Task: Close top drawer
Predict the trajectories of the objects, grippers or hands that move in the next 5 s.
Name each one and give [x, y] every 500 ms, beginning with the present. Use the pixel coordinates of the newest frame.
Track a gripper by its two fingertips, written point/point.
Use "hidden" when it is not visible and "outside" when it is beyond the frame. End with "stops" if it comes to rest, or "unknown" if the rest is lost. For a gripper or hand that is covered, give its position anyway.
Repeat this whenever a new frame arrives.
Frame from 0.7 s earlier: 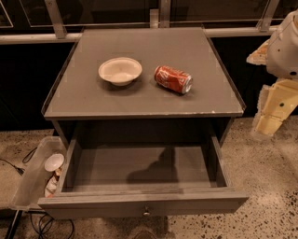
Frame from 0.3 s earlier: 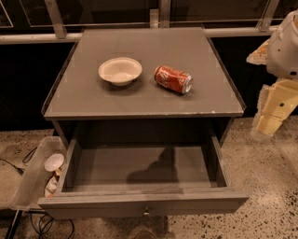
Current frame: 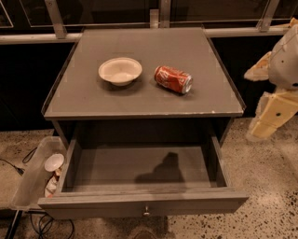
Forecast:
robot gripper with yellow fingers: [245, 76]/[251, 138] [239, 114]/[241, 136] [236, 128]/[236, 136] [231, 136]/[232, 142] [217, 158]/[217, 164] [205, 182]/[205, 188] [195, 204]/[195, 209] [188, 209]/[188, 214] [185, 210]/[185, 216] [186, 208]/[185, 219] [188, 202]/[183, 232]

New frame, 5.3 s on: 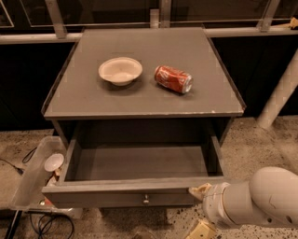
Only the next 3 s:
gray top drawer: [145, 160] [145, 145] [145, 138] [145, 136] [145, 134] [145, 131] [145, 124]
robot gripper with yellow fingers: [189, 190]/[185, 237] [185, 177]/[178, 208] [185, 168]/[181, 182] [186, 162]/[187, 165] [187, 161]/[188, 163] [191, 154]/[186, 169] [203, 136]/[183, 186]

